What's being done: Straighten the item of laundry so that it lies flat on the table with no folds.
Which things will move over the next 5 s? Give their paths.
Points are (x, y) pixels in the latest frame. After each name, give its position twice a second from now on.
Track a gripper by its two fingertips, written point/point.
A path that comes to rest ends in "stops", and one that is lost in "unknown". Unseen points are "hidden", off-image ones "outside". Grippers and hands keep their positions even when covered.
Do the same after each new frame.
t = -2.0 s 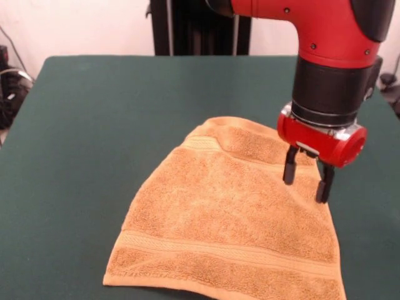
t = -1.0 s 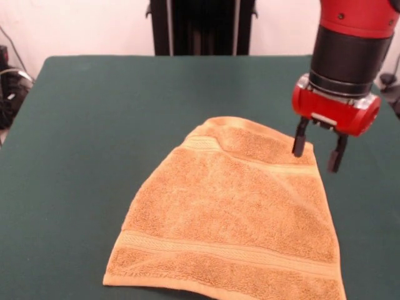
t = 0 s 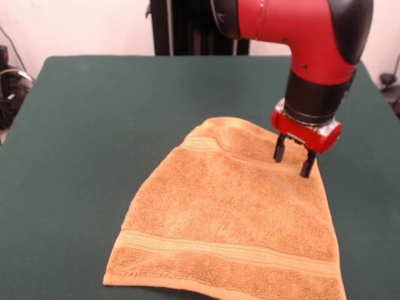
gripper: (302, 174)/(283, 162) (302, 172)/(284, 160) (300, 172)/(287, 162) (293, 166)/(293, 166) (293, 166)/(293, 166) (311, 175)/(294, 163) (311, 177)/(295, 164) (311, 180)/(295, 167) (303, 176)/(299, 173) stops

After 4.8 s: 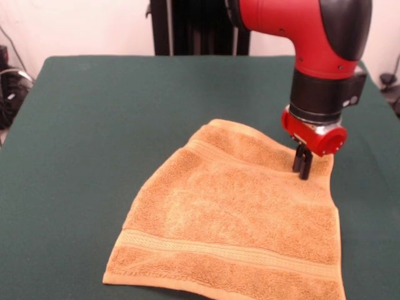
orange towel: (241, 221) (241, 221) (242, 220) (249, 218) (260, 214) (263, 214) (264, 214) (278, 209) (291, 205) stops
gripper: (301, 175)/(301, 175) (301, 175)/(301, 175) (301, 176)/(301, 176) (318, 175)/(318, 175) (334, 175)/(334, 175) (338, 177)/(338, 177) (340, 179)/(340, 179) (352, 180)/(352, 180) (380, 183)/(380, 183) (383, 187)/(383, 187) (379, 192)/(379, 192)

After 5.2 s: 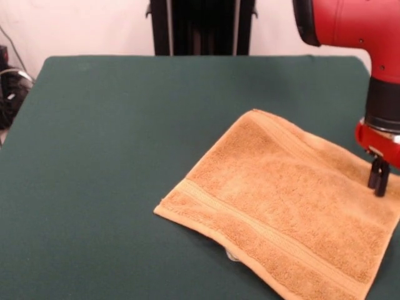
orange towel: (293, 206) (292, 206) (280, 208) (253, 203) (196, 182) (189, 179) (190, 180) (191, 181) (194, 183) (198, 185) (201, 185)
gripper: (378, 193)/(378, 193) (383, 199)/(378, 196) (369, 213)/(350, 201) (285, 206)/(269, 192) (228, 183)/(217, 169) (225, 182)/(215, 168) (221, 174)/(221, 174) (222, 175)/(222, 175) (231, 176)/(231, 176) (254, 177)/(254, 177) (260, 176)/(260, 176)

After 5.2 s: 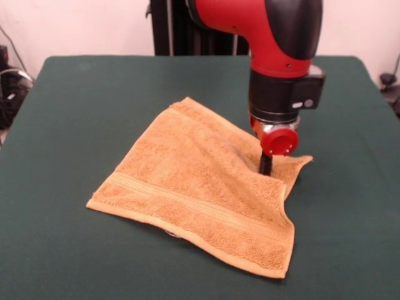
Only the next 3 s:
orange towel: (202, 186) (207, 186) (211, 186) (213, 186) (213, 186) (218, 185) (232, 182)
gripper: (264, 176)/(264, 176) (276, 171)/(276, 171) (289, 166)/(289, 166) (291, 164)/(291, 164) (293, 164)/(293, 164) (295, 163)/(295, 163) (317, 158)/(312, 153)

